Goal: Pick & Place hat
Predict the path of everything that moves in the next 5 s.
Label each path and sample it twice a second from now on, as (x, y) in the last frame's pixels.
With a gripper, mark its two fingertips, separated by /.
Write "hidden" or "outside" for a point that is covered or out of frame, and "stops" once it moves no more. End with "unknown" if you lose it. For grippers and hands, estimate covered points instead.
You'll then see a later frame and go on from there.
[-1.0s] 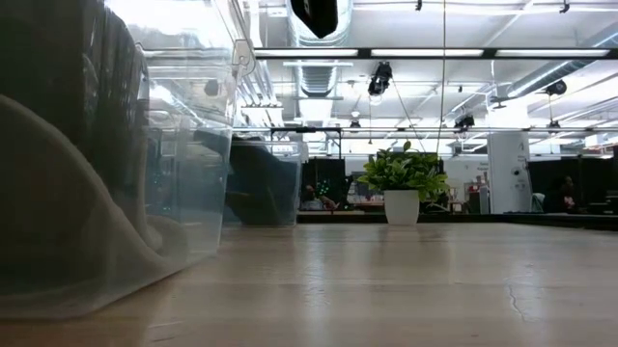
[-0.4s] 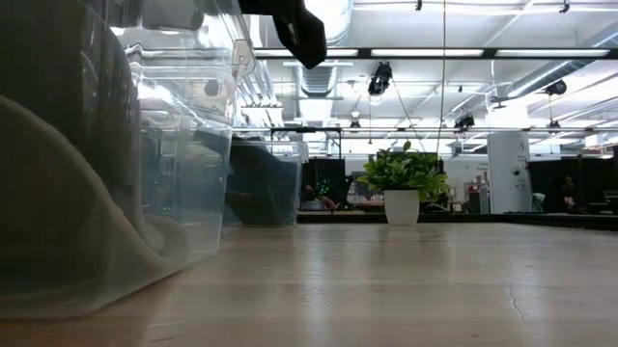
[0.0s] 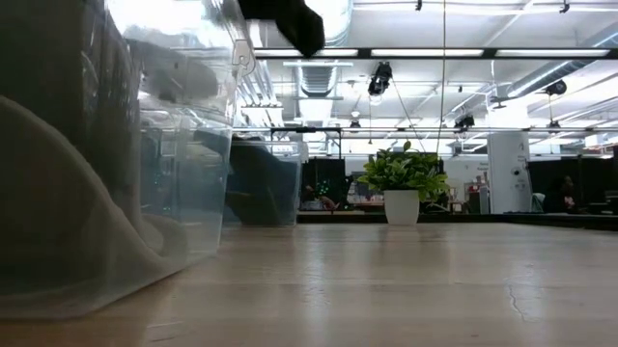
light grey hat: (159, 71) (163, 80) (166, 87) stops
robot's left gripper: outside outside outside outside outside outside outside outside outside outside (134, 48)/(134, 48)
robot's right gripper: outside/(199, 21) outside outside outside outside outside outside outside outside (479, 25)/(479, 25) (488, 86)/(488, 86)

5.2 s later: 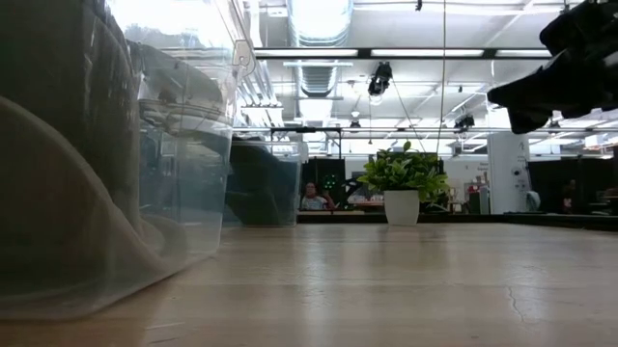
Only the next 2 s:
robot's left gripper: (142, 68)/(142, 68) (154, 89)/(154, 89) stops

